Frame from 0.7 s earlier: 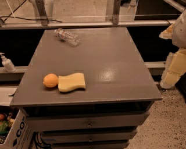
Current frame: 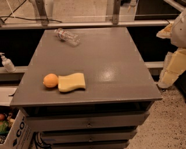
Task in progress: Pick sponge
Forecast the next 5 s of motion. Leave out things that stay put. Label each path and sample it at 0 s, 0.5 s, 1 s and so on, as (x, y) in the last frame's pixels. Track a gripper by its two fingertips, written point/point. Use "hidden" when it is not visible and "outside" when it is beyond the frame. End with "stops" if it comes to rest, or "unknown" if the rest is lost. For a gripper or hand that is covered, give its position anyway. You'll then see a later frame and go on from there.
robot gripper: (157, 35)/(161, 87) (142, 41)/(146, 92) (127, 46)/(132, 98) (115, 49)/(120, 100) (102, 49)/(108, 96) (88, 50)/(94, 96) (80, 56)/(85, 99) (75, 61)/(79, 102) (74, 65)/(76, 100) (73, 70)/(73, 96) (72, 74)/(73, 91)

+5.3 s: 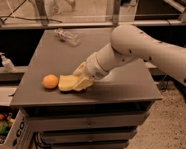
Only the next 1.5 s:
yellow sponge: (72, 83) (80, 77) (90, 71) (97, 69)
robot gripper: (73, 74)/(74, 89) (81, 69)/(81, 83) (91, 62)/(92, 77) (97, 60)/(99, 75)

